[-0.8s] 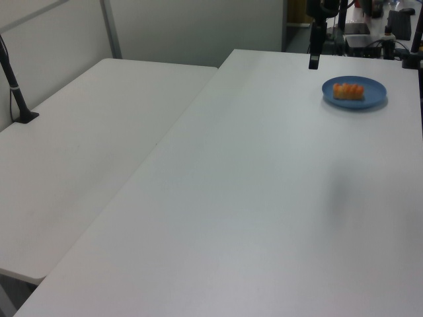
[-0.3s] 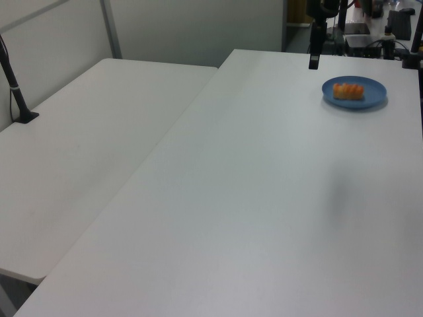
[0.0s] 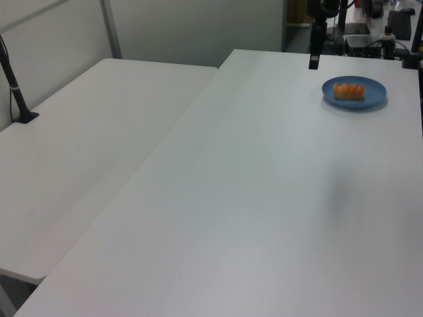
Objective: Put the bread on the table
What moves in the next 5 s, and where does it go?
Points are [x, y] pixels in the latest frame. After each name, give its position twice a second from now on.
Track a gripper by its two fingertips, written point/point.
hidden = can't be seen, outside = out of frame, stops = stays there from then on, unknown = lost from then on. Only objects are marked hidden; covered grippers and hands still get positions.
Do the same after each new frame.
golden bread roll: [348, 92] [348, 92] [348, 92] [348, 92] [348, 92] [348, 92] [348, 92] [348, 92] [348, 91] [347, 82] [348, 56]
gripper: [315, 57]/[313, 69] [319, 56]/[322, 68] [329, 48]/[333, 58] [340, 33]/[341, 43] [347, 51]/[346, 62] [349, 72]/[347, 84] [349, 80]/[348, 92] [349, 88]/[350, 98] [349, 92]/[350, 96] [348, 84]/[348, 87] [349, 59]/[349, 62]

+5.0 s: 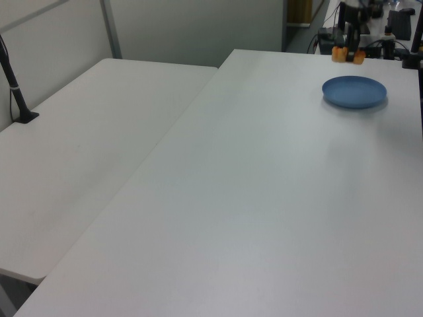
golden bread roll: [348, 55] [342, 48] [335, 71] [339, 117] [333, 153] [325, 164] stops
gripper: [349, 59]/[349, 62] [343, 52]/[343, 55] [335, 72]/[335, 76] [343, 119]/[344, 124] [335, 155]/[337, 162] [323, 164]/[325, 173] [324, 158]/[326, 175] [329, 150]/[331, 167] [332, 97]/[331, 111] [334, 55]/[328, 68] [325, 47]/[317, 59]

